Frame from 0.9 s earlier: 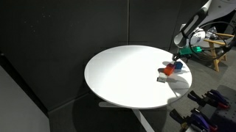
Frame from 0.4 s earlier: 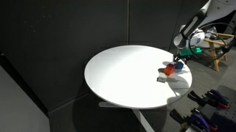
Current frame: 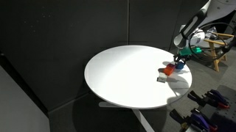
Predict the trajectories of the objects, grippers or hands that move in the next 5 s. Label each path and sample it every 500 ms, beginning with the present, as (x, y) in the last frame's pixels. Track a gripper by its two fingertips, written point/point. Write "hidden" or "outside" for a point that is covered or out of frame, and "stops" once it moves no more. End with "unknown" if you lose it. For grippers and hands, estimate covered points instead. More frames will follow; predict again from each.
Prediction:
blue cube: (180, 65) (180, 64) (181, 62) (181, 59) (182, 60) (180, 61) (177, 62) (175, 62) (173, 62) stops
gripper: (184, 64)/(178, 65) (184, 63)/(178, 64) (185, 60)/(179, 61) (186, 58)/(180, 60) (187, 57)/(181, 60) (185, 58)/(180, 61) (182, 59)/(177, 62) (179, 59)/(175, 62) (178, 59)/(173, 62) (177, 61)/(172, 64) (177, 61)/(172, 64)

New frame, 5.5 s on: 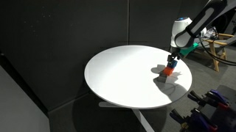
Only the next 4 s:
gripper: (178, 60)/(171, 64) (179, 58)/(172, 62) (183, 57)/(175, 61) (185, 58)/(178, 63) (190, 59)/(185, 64) (195, 58)/(188, 63) (197, 55)/(187, 60) (200, 52)/(189, 57) (203, 52)/(192, 57)

